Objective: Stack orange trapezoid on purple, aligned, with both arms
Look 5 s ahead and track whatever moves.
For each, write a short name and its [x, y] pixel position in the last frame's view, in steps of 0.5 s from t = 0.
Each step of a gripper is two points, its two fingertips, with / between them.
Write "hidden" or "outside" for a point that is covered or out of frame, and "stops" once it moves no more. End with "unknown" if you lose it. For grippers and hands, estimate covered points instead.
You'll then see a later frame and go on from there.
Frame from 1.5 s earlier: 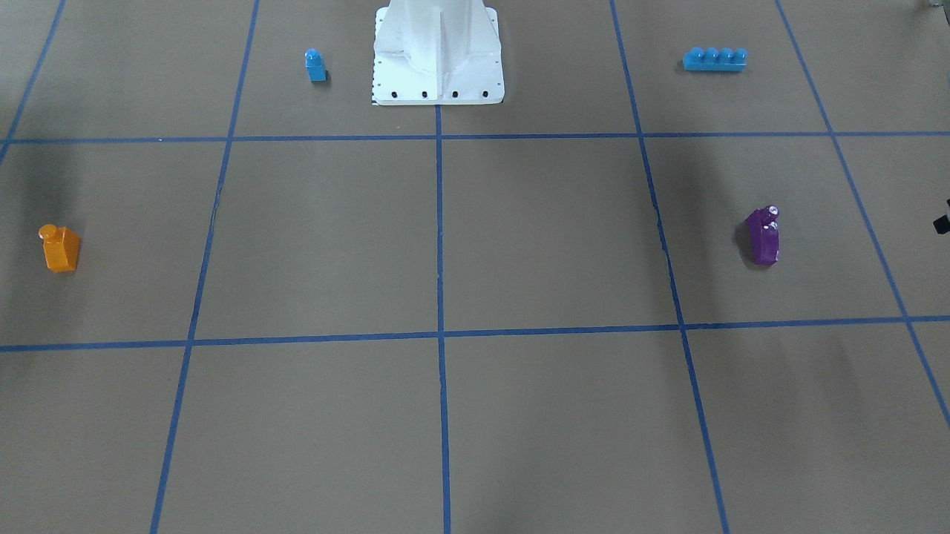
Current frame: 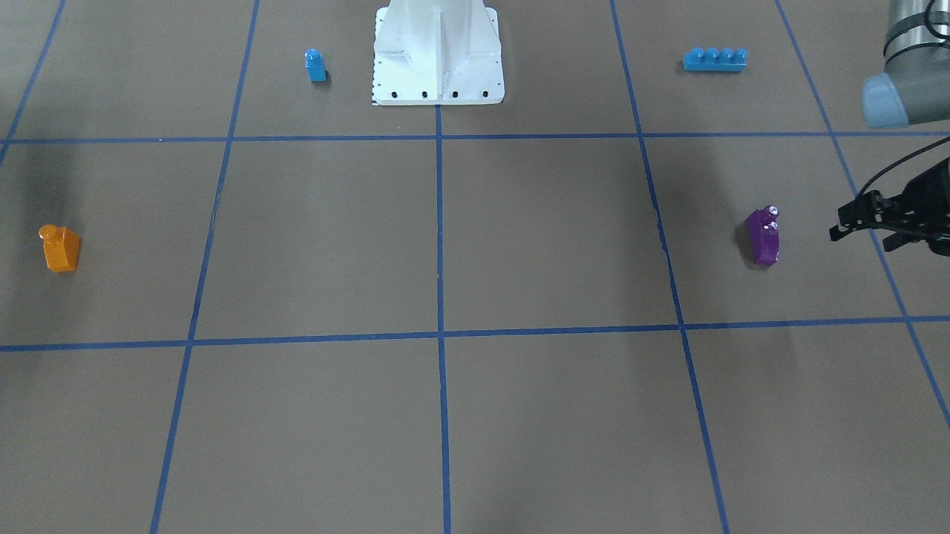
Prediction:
purple trapezoid block: [763, 236] [763, 236] [763, 236] [763, 236] [745, 244] [684, 251] [568, 252] [451, 252] [444, 249] stops
robot's left gripper: [886, 248]/[836, 238] [796, 246]/[747, 241] [789, 237]/[742, 234] [779, 235]/[736, 232] [759, 235]/[742, 234] [701, 254]/[683, 253] [559, 241]/[540, 240] [459, 243]/[440, 242] [452, 241]/[433, 240] [450, 237]/[431, 236] [450, 234]/[429, 233]

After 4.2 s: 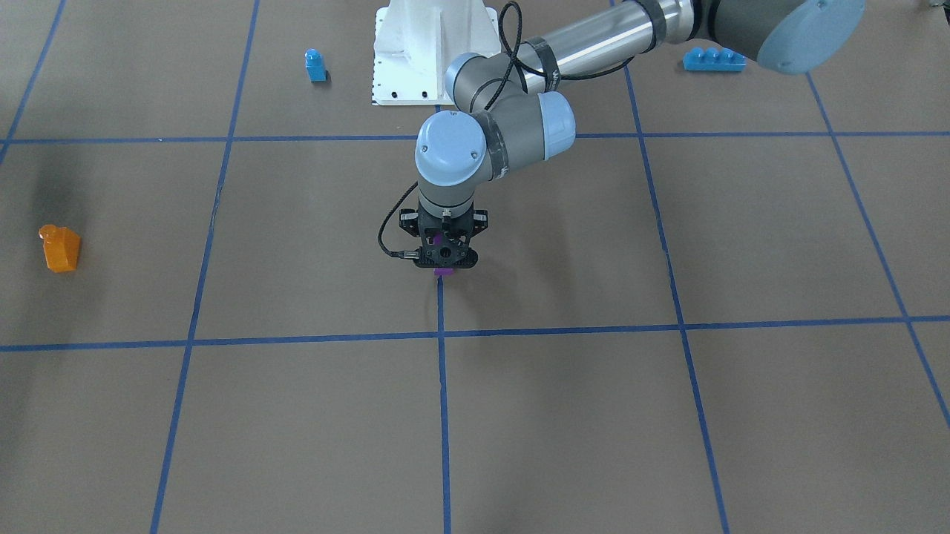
orange trapezoid block: [59, 248] [59, 248] [59, 248] [59, 248] [59, 248] [59, 247] [58, 247] [109, 248] [208, 252] [297, 244] [380, 228]
robot's left gripper: [451, 239]/[432, 239] [450, 236]/[431, 235] [450, 233]/[427, 232] [465, 241]/[413, 241] [470, 249]/[415, 248] [469, 248]/[415, 248] [469, 248]/[414, 247] [472, 250]/[417, 249] [535, 253]/[480, 249] [613, 270]/[558, 263] [634, 271]/[579, 265]
robot's right gripper: outside outside outside [11, 251]/outside [65, 256]/[10, 260] [86, 251]/[32, 256] [83, 248]/[50, 252] [87, 239]/[67, 242] [189, 258]/[167, 259] [358, 239]/[338, 240] [420, 225]/[401, 227]

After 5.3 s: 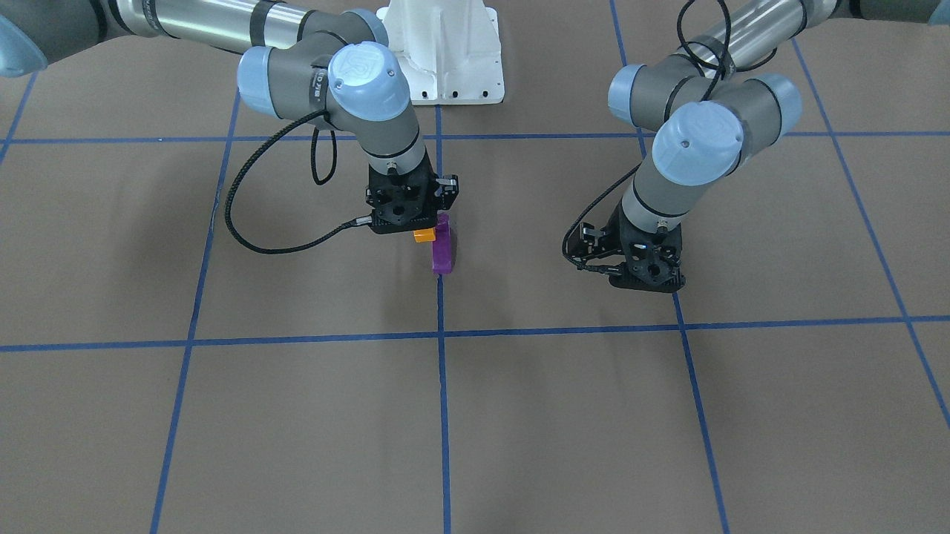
robot's left gripper: [635, 271]/[581, 265] [635, 271]/[581, 264] [634, 270]/[579, 263] [634, 269]/[579, 263] [634, 269]/[579, 262] [633, 268]/[578, 261] [632, 267]/[578, 261] [667, 272]/[611, 263] [796, 280]/[738, 267] outside/[894, 252] outside/[949, 246]
robot's right gripper: [438, 222]/[418, 224] [451, 222]/[431, 224] [452, 222]/[432, 223] [452, 223]/[432, 225] [451, 223]/[432, 225] [450, 224]/[431, 226] [470, 219]/[422, 224] [419, 237]/[364, 241] [217, 270]/[157, 277] [22, 266]/outside outside

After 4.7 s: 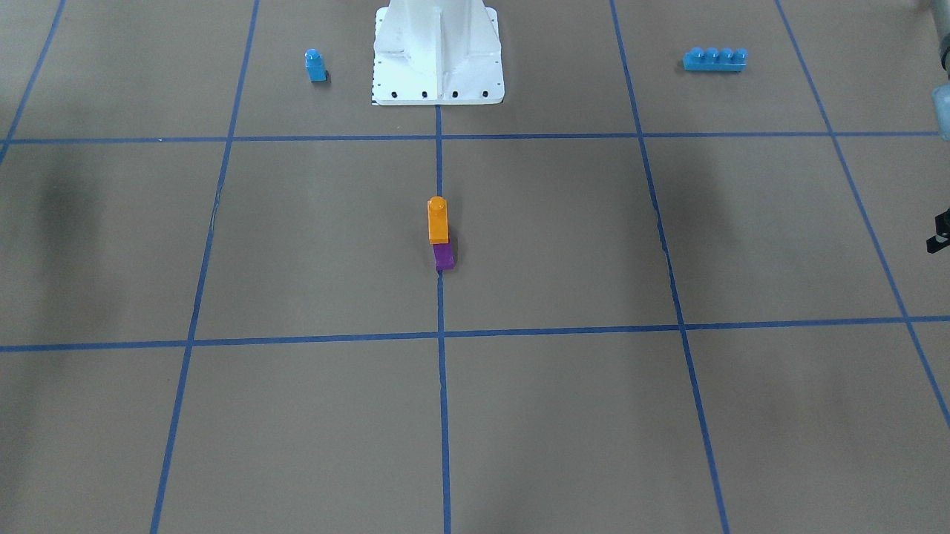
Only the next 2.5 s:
robot's left gripper: outside/[932, 248] outside stops

